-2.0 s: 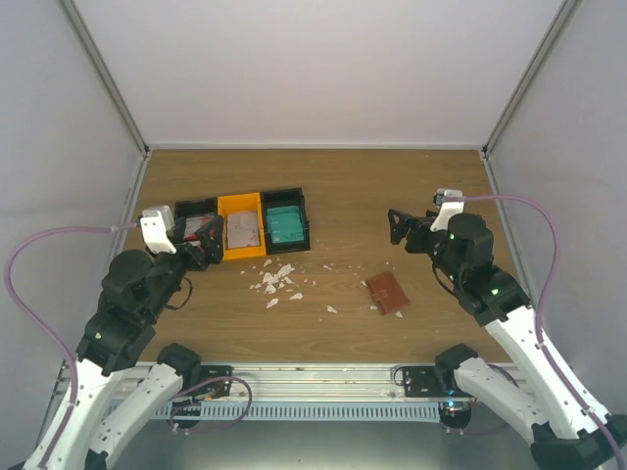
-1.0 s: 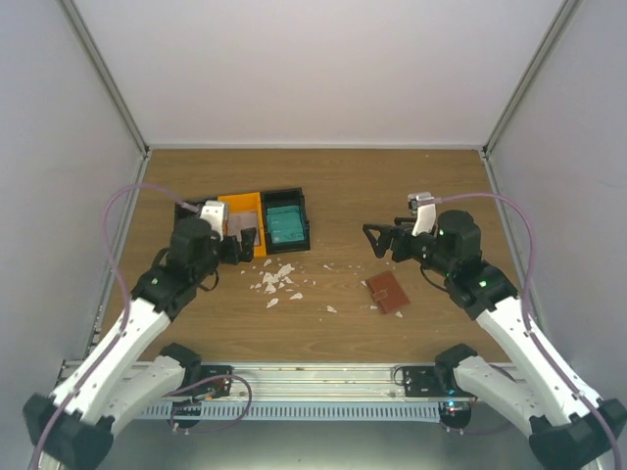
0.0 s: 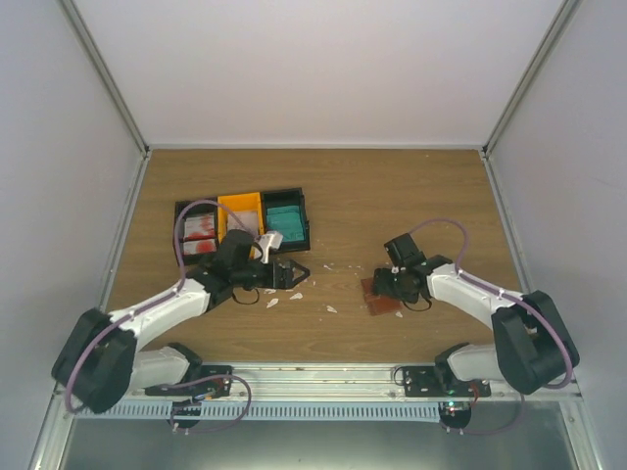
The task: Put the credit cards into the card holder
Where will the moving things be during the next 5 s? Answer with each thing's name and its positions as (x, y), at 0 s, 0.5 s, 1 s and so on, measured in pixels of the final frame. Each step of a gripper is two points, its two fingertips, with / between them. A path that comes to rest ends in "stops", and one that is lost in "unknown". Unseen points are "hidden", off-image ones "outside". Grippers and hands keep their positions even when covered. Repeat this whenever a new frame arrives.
brown leather card holder: (381, 295) (357, 293) (356, 290) (359, 283) (376, 274) (381, 271) (366, 274) (353, 275) (352, 273) stops
robot's left gripper: (286, 272)/(308, 273) (322, 286)/(336, 284) (344, 288)/(350, 288) (344, 289)/(346, 289) (319, 257)/(335, 257) (288, 251)/(307, 248) (310, 266)/(328, 262) (326, 287)/(342, 281) (339, 282)/(354, 276) (340, 283)/(345, 281) (344, 278)/(345, 278)
robot's right gripper: (372, 288)/(396, 293) (354, 288)/(373, 294) (357, 292)/(368, 297) (357, 293)/(360, 294) (381, 257)/(383, 257) (360, 271)/(371, 270) (351, 267)/(372, 266) (359, 280)/(373, 279) (356, 277)/(365, 278) (355, 277)/(365, 279) (350, 276)/(368, 277)

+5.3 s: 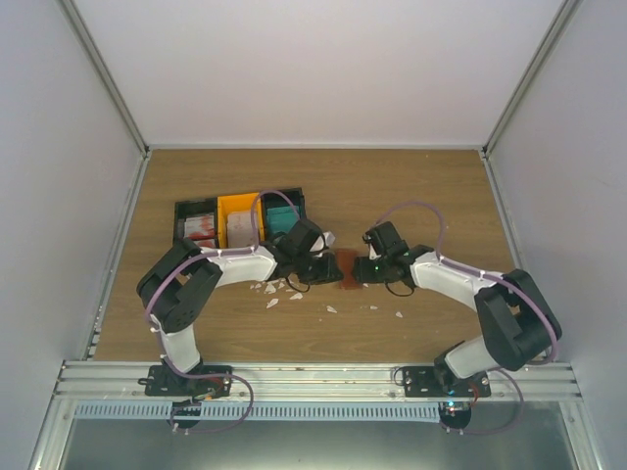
brown leather card holder: (348, 269) (348, 269) (348, 269) (348, 269) (347, 270) (345, 271) (357, 272) (367, 272) (364, 269) stops
robot's left gripper: (341, 278)/(342, 277) (339, 277)/(341, 277) (339, 278)/(340, 277) (339, 278)/(340, 277) (335, 277)/(341, 276) (317, 274)/(336, 271) (318, 270)/(336, 267) (335, 273)/(346, 271) (343, 264)/(353, 262) (344, 263)/(354, 261) (358, 263)/(367, 261)
robot's right gripper: (355, 272)/(373, 272) (366, 266)/(383, 267) (359, 269)/(372, 270) (360, 272)/(367, 272) (364, 269)/(365, 269) (361, 262)/(362, 262) (372, 265)/(373, 265) (391, 270)/(392, 270) (375, 255)/(376, 255) (374, 257)/(375, 257) (387, 260)/(389, 260)

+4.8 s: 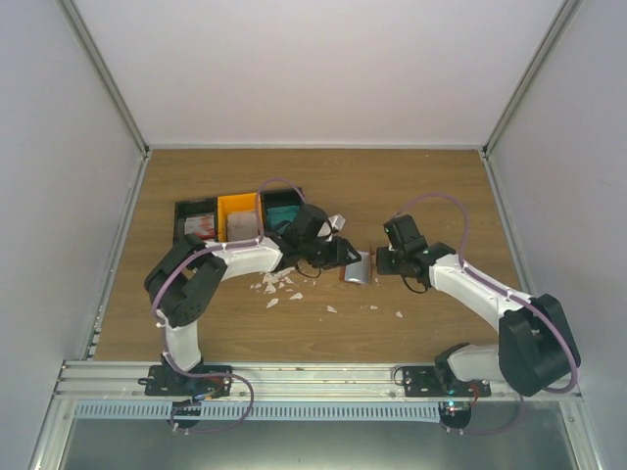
brown leather card holder: (360, 266) (367, 265) (373, 267) (376, 267) (379, 268) (376, 269) (367, 270) (358, 271) stops
robot's left gripper: (351, 261)/(360, 259) (371, 266)/(381, 263) (371, 267)/(381, 265) (372, 266)/(384, 263) (372, 265)/(384, 263) (356, 267)/(368, 265) (338, 273)/(347, 271) (343, 267)/(350, 266) (338, 275)/(347, 272) stops
robot's right gripper: (385, 259)/(387, 259) (392, 260)/(398, 261) (384, 247)/(393, 248) (375, 256)/(380, 256) (387, 268)/(401, 269) (377, 271)/(392, 271) (360, 274)/(372, 273) (358, 274)/(370, 273) (349, 276)/(365, 273) (349, 280)/(359, 277) (352, 277)/(357, 277)

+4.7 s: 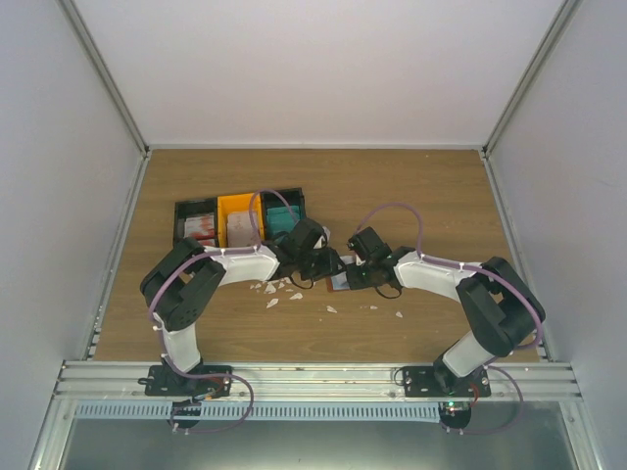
brown leather card holder: (355, 272) (355, 273) (355, 274) (354, 275) (355, 276) (356, 278) (360, 277) (362, 275) (364, 273) stops
robot's left gripper: (333, 271)/(345, 268) (335, 271)/(346, 268) (338, 274)/(348, 270) (337, 276)/(348, 272) (340, 276)/(354, 271) (352, 278)/(362, 273) (354, 277)/(364, 273) (347, 276)/(357, 274) (345, 274)/(353, 273) (346, 274)/(353, 273) (358, 267)/(365, 267)
robot's right gripper: (351, 278)/(357, 277) (354, 277)/(357, 277) (358, 281)/(359, 281) (357, 281)/(358, 282) (354, 282)/(359, 284) (350, 284)/(360, 285) (353, 284)/(367, 283) (361, 279)/(368, 279) (380, 267)/(397, 269) (379, 246)/(394, 246) (368, 264)/(376, 264)

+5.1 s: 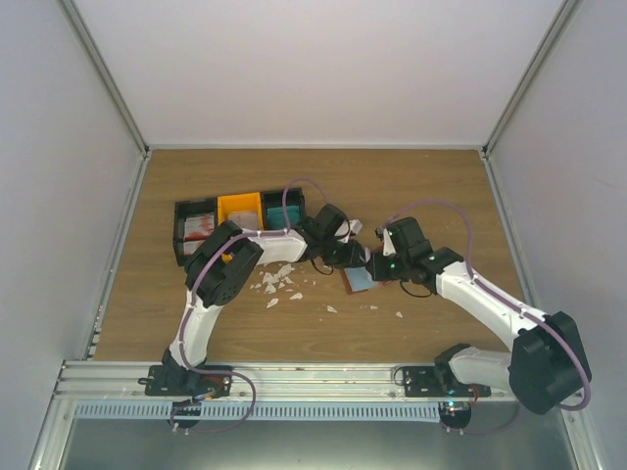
brown leather card holder: (368, 270) (369, 270) (370, 270) (370, 269) (366, 267) (365, 265) (361, 260) stops
robot's left gripper: (362, 265)/(370, 264) (373, 263)/(379, 262) (374, 265)/(380, 264) (346, 236)/(358, 237) (299, 224)/(314, 228) (297, 220)/(306, 226) (292, 229)/(299, 235) (289, 226)/(299, 235) (291, 227)/(295, 231) (293, 232)/(297, 236) (291, 238)/(299, 246)
robot's right gripper: (367, 267)/(372, 266) (358, 274)/(361, 273) (375, 274)/(383, 274) (368, 269)/(391, 268) (361, 266)/(387, 262) (359, 264)/(384, 261) (355, 259)/(380, 256) stops

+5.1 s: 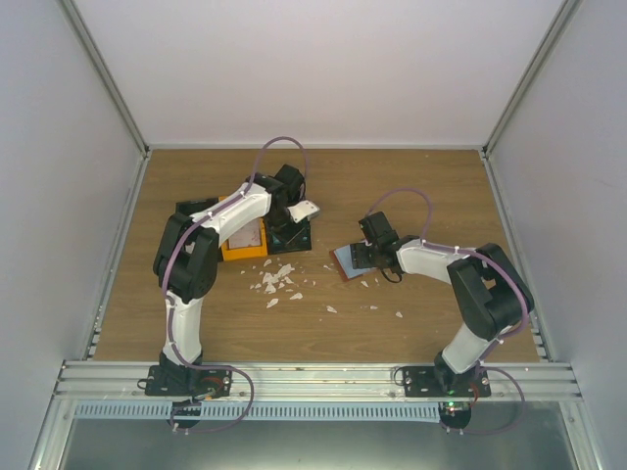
teal credit card: hidden hidden hidden (289, 225) (289, 225) (288, 227) (287, 221) (284, 209) (288, 199) (296, 195) (296, 193)
robot's left gripper: (291, 238)/(300, 247) (289, 243)/(300, 254) (290, 244)/(298, 253) (289, 243)/(297, 251) (290, 242)/(293, 246) (289, 239)/(289, 239) (289, 229)/(289, 229) (282, 208)/(282, 208) (286, 202)/(287, 202) (293, 194)/(293, 194) (292, 192)/(293, 191)
robot's right gripper: (353, 257)/(378, 254) (353, 257)/(378, 254) (353, 257)/(378, 254) (353, 257)/(378, 254) (353, 257)/(378, 254) (352, 256)/(378, 254) (353, 256)/(380, 253) (326, 231)/(348, 227) (303, 204)/(312, 202) (301, 204)/(304, 202) (299, 201)/(299, 200)

